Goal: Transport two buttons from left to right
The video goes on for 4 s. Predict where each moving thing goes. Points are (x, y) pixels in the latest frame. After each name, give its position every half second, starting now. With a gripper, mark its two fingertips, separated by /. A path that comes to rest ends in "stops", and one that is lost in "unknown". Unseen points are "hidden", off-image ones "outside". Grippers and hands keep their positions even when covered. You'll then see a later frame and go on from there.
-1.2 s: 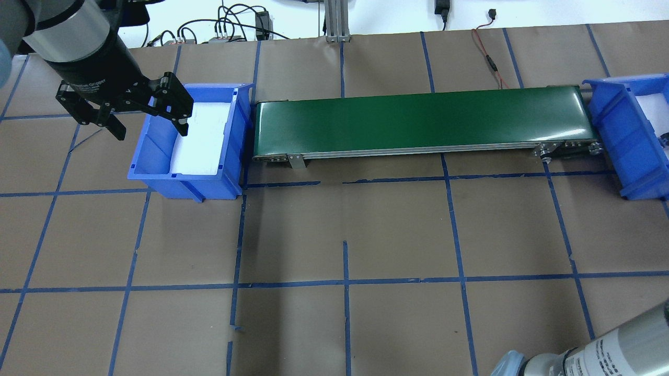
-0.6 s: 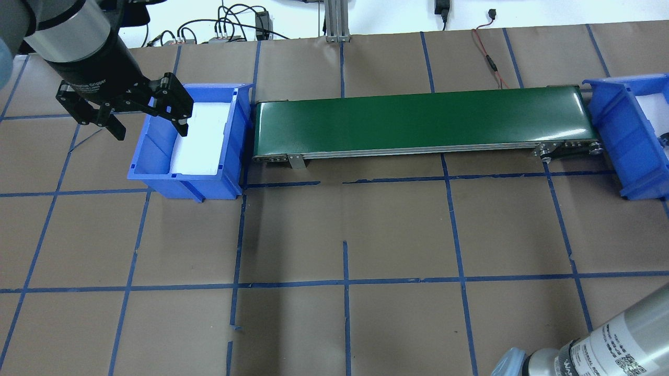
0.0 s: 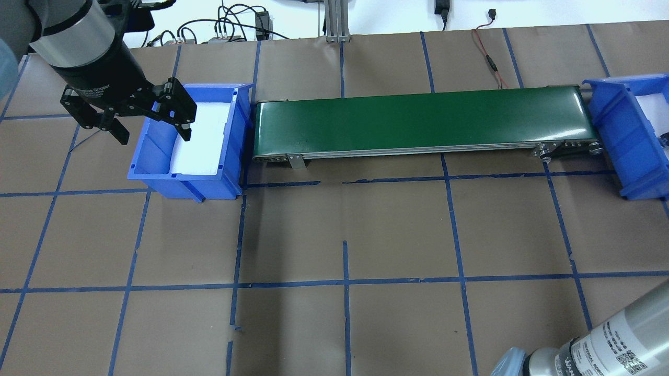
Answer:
robot's right gripper: outside outside outside outside outside (612, 55)/(655, 42) (543, 68)/(593, 64) (494, 86)/(547, 84) (465, 93)/(519, 92)

